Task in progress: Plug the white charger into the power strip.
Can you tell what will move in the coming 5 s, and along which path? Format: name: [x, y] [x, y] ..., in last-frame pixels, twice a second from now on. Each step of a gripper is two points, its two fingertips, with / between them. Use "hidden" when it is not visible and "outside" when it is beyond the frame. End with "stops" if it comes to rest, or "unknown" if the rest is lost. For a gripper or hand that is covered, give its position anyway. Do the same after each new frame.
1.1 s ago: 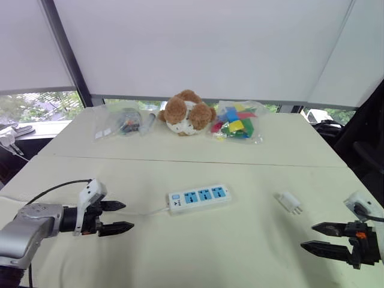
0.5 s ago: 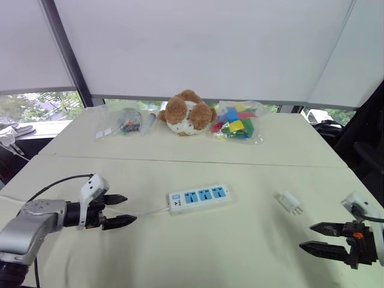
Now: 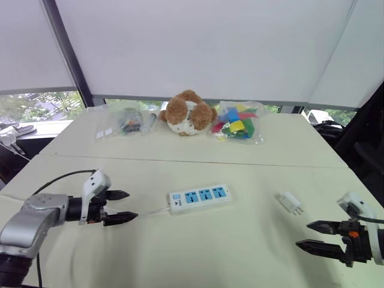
white power strip: [200, 199] [201, 201] [204, 204] [206, 207] [212, 214] [215, 217] [215, 216] [215, 215] [212, 214] [205, 213] [202, 214]
white charger: [290, 203] [292, 203] [293, 204] [295, 205] [296, 205] [296, 205] [295, 203] [286, 193] [247, 163] [228, 189] [223, 199]
left gripper: [130, 195]/[138, 215] [154, 192]/[159, 215] [169, 194]/[174, 217] [183, 196]/[186, 220] [188, 201]/[191, 227] [190, 204]/[193, 230] [190, 205]/[194, 230] [190, 204]/[194, 229] [188, 200]/[190, 225] [183, 198]/[182, 222] [181, 199]/[179, 223]
right gripper: [307, 226]/[296, 243] [304, 206]/[292, 223] [306, 188]/[292, 204] [307, 177]/[293, 191] [299, 192]/[294, 200] [291, 200]/[288, 206] [286, 198]/[282, 204] [276, 186]/[272, 192] [241, 154]/[237, 160] [222, 177]/[220, 185] [217, 189]/[215, 198]

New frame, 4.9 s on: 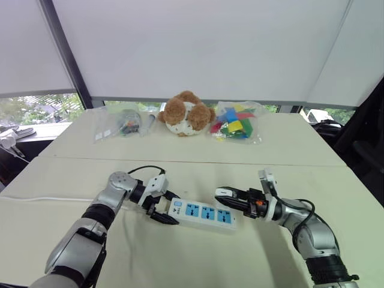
white power strip: [202, 214] [202, 215] [202, 215] [202, 217] [201, 220] [200, 222] [200, 220] stops
white charger: [223, 199] [222, 202] [224, 205] [224, 208] [223, 212] [222, 213] [224, 211] stops
left gripper: [181, 199]/[179, 223] [181, 199]/[179, 224] [181, 200]/[179, 224] [180, 201]/[179, 226] [180, 204]/[179, 229] [179, 206]/[178, 231] [179, 205]/[178, 229] stops
right gripper: [217, 188]/[215, 197] [216, 191]/[214, 200] [218, 194]/[216, 204] [218, 198]/[216, 208] [217, 202]/[215, 213] [217, 203]/[215, 216] [227, 201]/[221, 220] [216, 196]/[211, 218] [217, 198]/[215, 208] [214, 200]/[214, 210] [220, 203]/[216, 219]

